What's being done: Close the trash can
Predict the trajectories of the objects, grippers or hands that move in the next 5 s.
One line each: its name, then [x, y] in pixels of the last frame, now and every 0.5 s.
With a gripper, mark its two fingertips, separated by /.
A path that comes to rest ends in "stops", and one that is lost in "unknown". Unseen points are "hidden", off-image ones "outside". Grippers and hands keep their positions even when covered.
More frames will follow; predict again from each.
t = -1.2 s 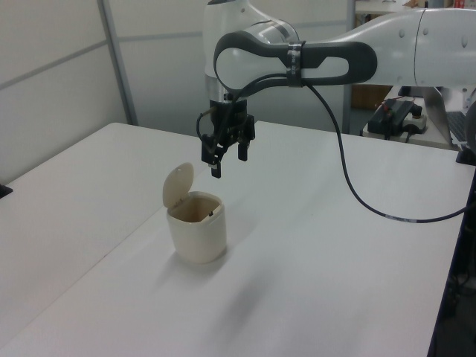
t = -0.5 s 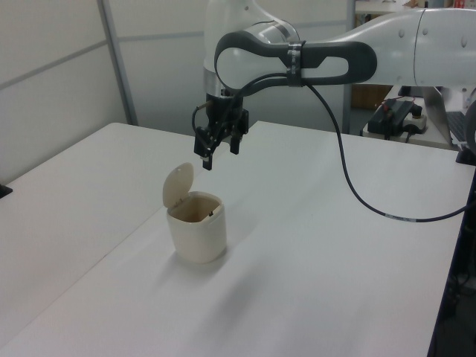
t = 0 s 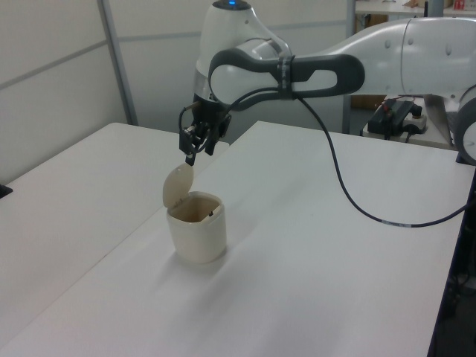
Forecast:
cream trash can lid: [178, 185] [178, 185] [178, 185] [179, 186] [189, 198] [194, 206] stops
gripper: [209, 153]/[190, 163] [184, 159]/[180, 161] [175, 162]/[175, 162] [178, 166]/[177, 166] [201, 195]/[200, 195] [206, 209]/[205, 210] [206, 210]/[205, 210] [208, 197]/[205, 200] [236, 176]/[222, 190] [242, 167]/[223, 187] [242, 167]/[223, 187]

